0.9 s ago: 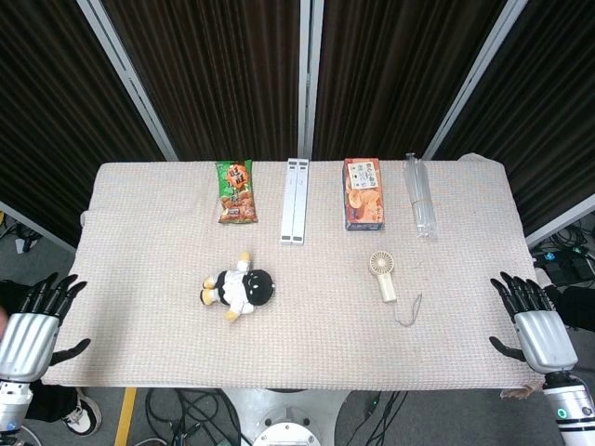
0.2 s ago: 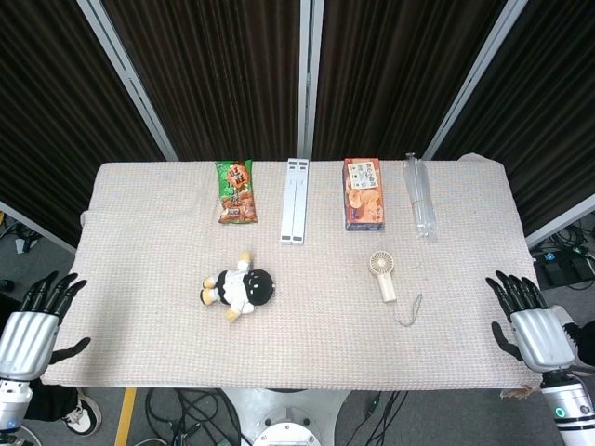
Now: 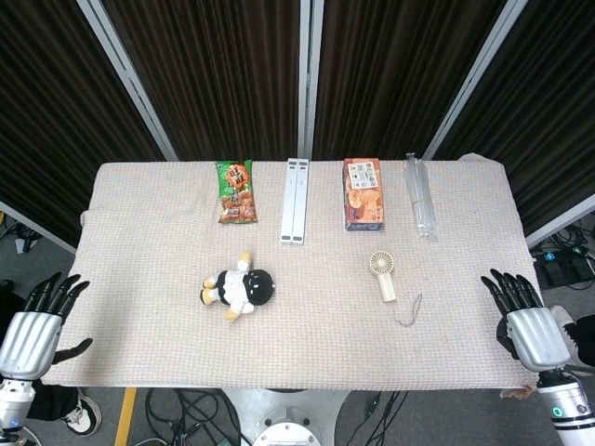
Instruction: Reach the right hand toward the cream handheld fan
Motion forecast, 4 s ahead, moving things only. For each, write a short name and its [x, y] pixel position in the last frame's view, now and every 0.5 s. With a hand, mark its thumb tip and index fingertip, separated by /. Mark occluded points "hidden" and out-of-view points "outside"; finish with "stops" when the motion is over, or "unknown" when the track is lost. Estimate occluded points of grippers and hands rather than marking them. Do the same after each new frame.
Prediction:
left robot hand: [91, 340]/[88, 282] [89, 341]/[86, 283] [87, 342]/[86, 284] [80, 337]/[76, 280] [75, 334]/[70, 277] [77, 333]/[71, 276] [79, 333]/[74, 276] [82, 335]/[77, 278] [85, 336]/[80, 280]
right robot hand: [503, 321]/[482, 277] [487, 312]/[468, 279] [450, 316]/[428, 286] [420, 308]/[399, 281] [408, 303]/[387, 275] [406, 302]/[386, 274] [411, 299]/[391, 270] [430, 295]/[409, 264] [454, 292]/[431, 259]

